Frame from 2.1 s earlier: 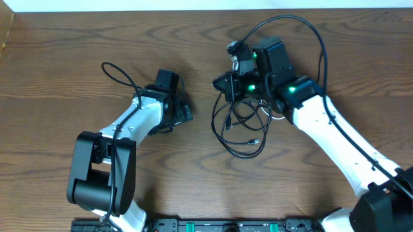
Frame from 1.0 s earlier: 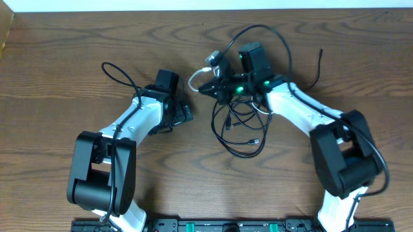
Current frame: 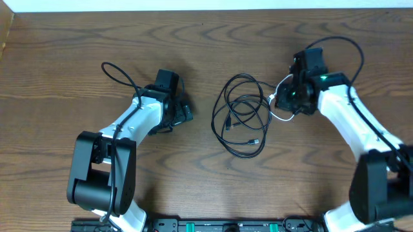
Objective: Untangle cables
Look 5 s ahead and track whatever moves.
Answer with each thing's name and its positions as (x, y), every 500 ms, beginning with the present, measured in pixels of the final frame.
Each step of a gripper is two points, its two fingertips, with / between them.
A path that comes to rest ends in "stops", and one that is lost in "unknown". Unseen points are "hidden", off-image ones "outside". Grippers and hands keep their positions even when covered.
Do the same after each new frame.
white cable: (284, 100) (289, 103) (303, 102) (385, 100) hidden hidden hidden (410, 121) stops
robot's left gripper: (158, 126)/(185, 117) (158, 126)/(185, 116) (158, 126)/(185, 117) (158, 126)/(185, 117) (158, 126)/(185, 116) (158, 126)/(185, 117) (158, 126)/(185, 117) (158, 126)/(185, 117) (158, 126)/(185, 116) (158, 126)/(185, 116) (147, 122)/(175, 116)
robot's right gripper: (281, 104)/(281, 104) (285, 120)/(285, 120) (323, 116)/(323, 116) outside (412, 97)/outside (355, 74)/(382, 95) (273, 99)/(300, 101) (257, 99)/(284, 97) (250, 106)/(276, 103) (254, 101)/(282, 98) (257, 114)/(277, 112)

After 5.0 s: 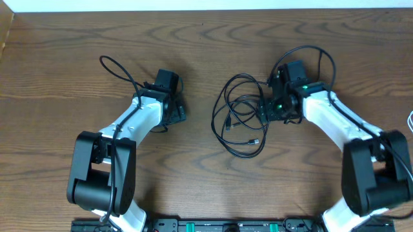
long black cable: (250, 111) (244, 110) (248, 105) (249, 104) (249, 104) (247, 104) (245, 103) (246, 97) (247, 92) (232, 98) (236, 108)
short black cable: (244, 121) (235, 119) (239, 114) (240, 113) (241, 113) (239, 114) (246, 116) (266, 120) (284, 124) (297, 125) (277, 130)
robot's left gripper: (147, 122)/(175, 116) (152, 122)/(180, 115) (172, 122)/(198, 114) (191, 107)/(215, 103) (217, 109)/(243, 112) (224, 99)/(247, 103) (222, 100)/(223, 100) (174, 74)/(175, 74) (167, 73)/(168, 73) (127, 82)/(128, 81) (128, 94)/(129, 93)
robot's right gripper: (257, 114)/(277, 112) (256, 116)/(256, 116) (252, 99)/(252, 99) (252, 99)/(252, 99) (252, 98)/(252, 98) (252, 99)/(252, 99) (266, 102)/(266, 102) (316, 102)/(316, 102) (357, 114)/(357, 114) (374, 119)/(374, 119) (361, 108)/(361, 108)

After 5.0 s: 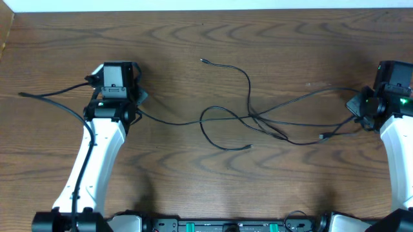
long black cable: (236, 108) (235, 114) (231, 116) (230, 117) (230, 117) (227, 116) (215, 112) (214, 112) (213, 112) (208, 113) (195, 109)
short black cable: (277, 130) (264, 122) (259, 122) (258, 122) (258, 122) (258, 122) (255, 109) (256, 107) (257, 106) (259, 106) (276, 103)
robot's left gripper: (128, 94)/(129, 93) (164, 98)/(184, 92) (204, 98)/(225, 106) (235, 111)/(252, 131) (247, 122)/(261, 141) (248, 131)/(249, 132) (232, 110)/(233, 110) (238, 113)/(239, 113) (234, 110)/(234, 111) (239, 112)/(240, 113) (175, 98)/(176, 98)
robot's right gripper: (361, 108)/(361, 108) (306, 80)/(306, 80) (294, 78)/(294, 78) (293, 79)/(293, 79) (293, 79)/(293, 79) (290, 82)/(294, 82) (277, 104)/(295, 106) (264, 107)/(285, 104) (278, 105)/(308, 97) (283, 94)/(283, 94) (342, 75)/(342, 75)

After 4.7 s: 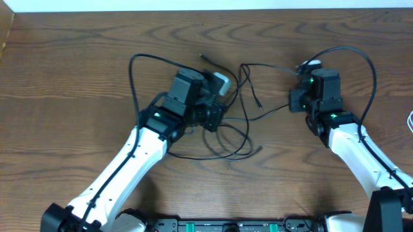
long black cable: (206, 113) (188, 107) (175, 101) (176, 101) (176, 101) (176, 101) (176, 101) (176, 101) (176, 101) (178, 101) (188, 100)
short black cable: (259, 106) (287, 101) (307, 98) (297, 97) (314, 70) (364, 54) (364, 52) (361, 59) (358, 63) (351, 71) (352, 71)
robot's left gripper: (226, 107)/(226, 108) (150, 99)/(152, 99) (126, 104)/(127, 104) (139, 108)/(140, 107) (141, 109)/(142, 108) (141, 109)/(142, 108) (141, 109)/(142, 108) (141, 109)/(142, 108) (144, 107)/(145, 106) (147, 107)/(148, 106) (185, 92)/(188, 90)
robot's right gripper: (299, 86)/(299, 86) (369, 78)/(369, 78) (361, 76)/(361, 76) (326, 95)/(326, 95) (351, 41)/(351, 41) outside (400, 30)/(400, 30) (376, 43)/(408, 36) (349, 53)/(383, 58) (324, 71)/(349, 88) (274, 77)/(300, 87)

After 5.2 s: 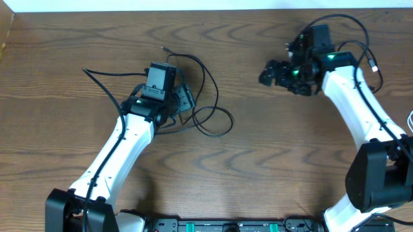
long black cable: (192, 101) (190, 101) (186, 101) (185, 101) (185, 101) (186, 102) (187, 102) (213, 86) (240, 70) (270, 66) (270, 71)
robot's left gripper: (171, 102)/(192, 94) (140, 104)/(169, 93) (100, 118)/(124, 95) (94, 126)/(117, 102) (96, 129)/(119, 105) (96, 129)/(119, 105) (96, 130)/(120, 107) stops
robot's right gripper: (259, 79)/(285, 86) (220, 91)/(245, 81) (196, 122)/(216, 101) (179, 116)/(202, 96) (175, 122)/(198, 104) (175, 120)/(199, 106) (188, 134)/(209, 118) (202, 123)/(209, 116) (230, 100)/(230, 100) (268, 95)/(268, 95) (259, 76)/(286, 71)

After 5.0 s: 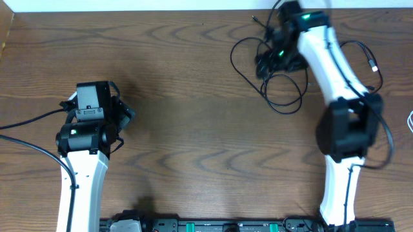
short black cable: (352, 71) (352, 71) (352, 71) (352, 71) (354, 71) (355, 71) (356, 71) (358, 71) (379, 72) (396, 73) (399, 74)
robot's right gripper: (259, 76)/(286, 71) (308, 58)/(309, 58) (307, 71)/(307, 71) (308, 75)/(308, 75) (322, 76)/(322, 76) (297, 78)/(297, 78) (302, 65)/(310, 65) (314, 78)/(314, 78) (348, 64)/(348, 64) (376, 66)/(376, 66) (367, 38)/(367, 38)

